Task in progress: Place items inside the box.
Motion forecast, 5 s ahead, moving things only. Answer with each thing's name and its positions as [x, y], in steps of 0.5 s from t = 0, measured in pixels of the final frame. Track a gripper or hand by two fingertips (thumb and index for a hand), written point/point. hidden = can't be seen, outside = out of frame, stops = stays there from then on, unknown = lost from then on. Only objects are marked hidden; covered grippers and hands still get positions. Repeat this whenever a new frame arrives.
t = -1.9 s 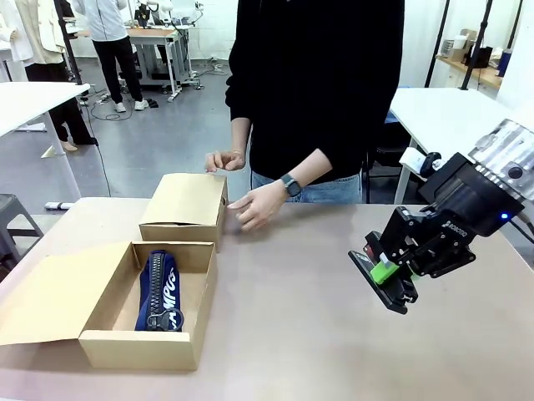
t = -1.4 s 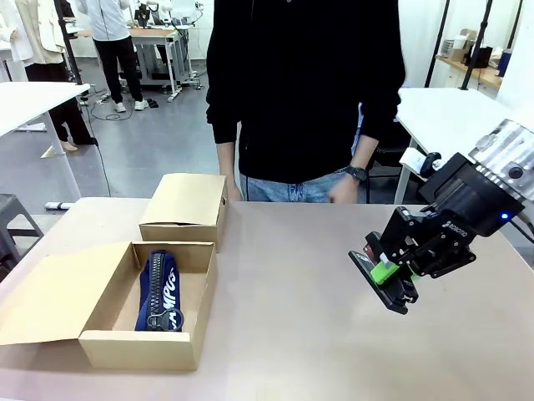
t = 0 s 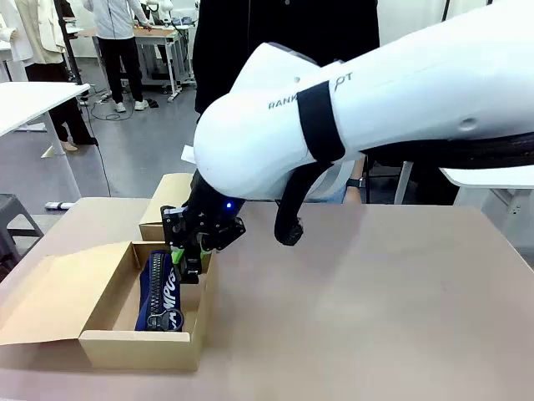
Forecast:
black stapler: [190, 262] [191, 265] [186, 282] [189, 303] stops
robot's right gripper: [191, 262]/[174, 260] [195, 264]/[178, 262] [194, 276]/[166, 274] [194, 271]/[160, 269] [217, 258]/[170, 250] [300, 251]/[265, 226] [306, 254]/[272, 227] [306, 254]/[272, 227] [328, 264]/[301, 234] [379, 229]/[362, 188] [472, 251]/[476, 196]

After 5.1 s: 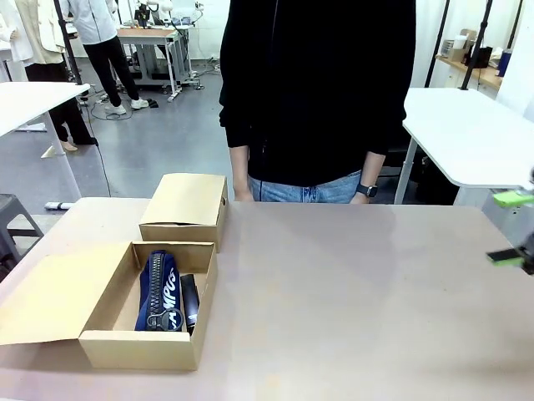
hand on the right: [347, 211]/[351, 223] [349, 212]/[353, 224] [351, 214]/[355, 225] [352, 215]/[356, 226] [353, 215]/[356, 226] [354, 214]/[357, 225] [358, 211]/[362, 223] [364, 188]/[367, 197] outside outside outside
robot's left gripper: outside outside outside outside/[6, 181] [51, 206]/[58, 195] [35, 223]/[38, 183] [38, 228]/[42, 189] [9, 278]/[28, 238] outside/[16, 272] [4, 331]/[27, 295] [11, 332]/[35, 297]

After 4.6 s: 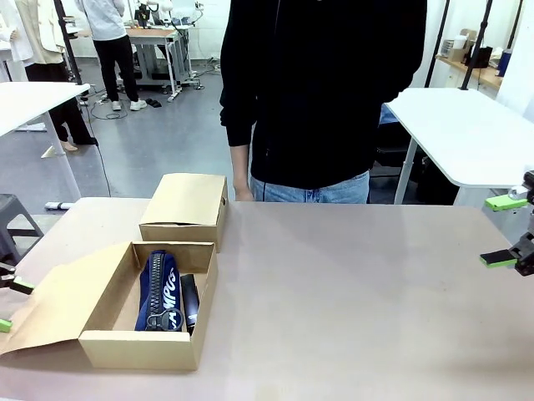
black stapler: [189, 303] [189, 303] [189, 303] [189, 303] [203, 304] [213, 305] [214, 305] [214, 305] [214, 305] [214, 305] hidden
cardboard box with hinged lid: [124, 306] [125, 306] [125, 306] [124, 304] [131, 305] [136, 298] [136, 287] [158, 289] [176, 299] [175, 303] [176, 305]
navy zippered pencil case: [159, 294] [159, 294] [159, 294] [159, 294] [173, 295] [182, 296] [183, 296] [183, 296] [183, 296] hidden hidden
hand on the right: outside outside outside [365, 172]/[366, 180] [356, 160]/[357, 171] [353, 163]/[354, 171] [351, 168]/[355, 173] [349, 167]/[352, 174] [351, 175]/[353, 181] [353, 191]/[356, 198] [355, 202]/[359, 211]
robot's left gripper: [6, 331]/[30, 294] [12, 333]/[36, 298] [2, 331]/[28, 295] outside/[11, 300] [18, 325]/[46, 289] [33, 303]/[57, 267] [48, 275]/[70, 234] [119, 240]/[131, 200] [195, 251]/[199, 217] [200, 263]/[206, 227] [199, 288]/[209, 252]

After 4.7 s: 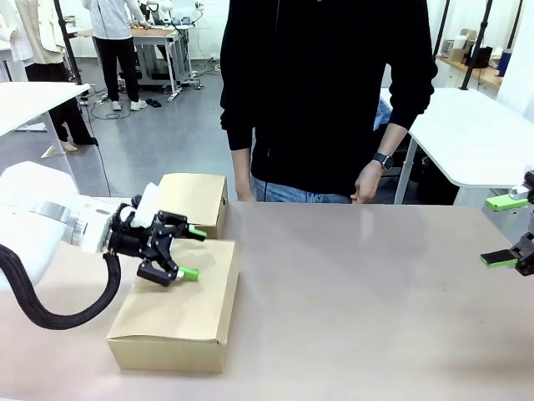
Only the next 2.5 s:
hand on the right: [351, 197]/[355, 205] [357, 206]/[361, 215] [360, 210]/[364, 220] [362, 213]/[366, 223] stops
robot's left gripper: [198, 278]/[207, 242] [197, 292]/[206, 256] [171, 238]/[172, 214] [58, 227]/[103, 227] [60, 242]/[83, 253] [49, 234]/[82, 248]

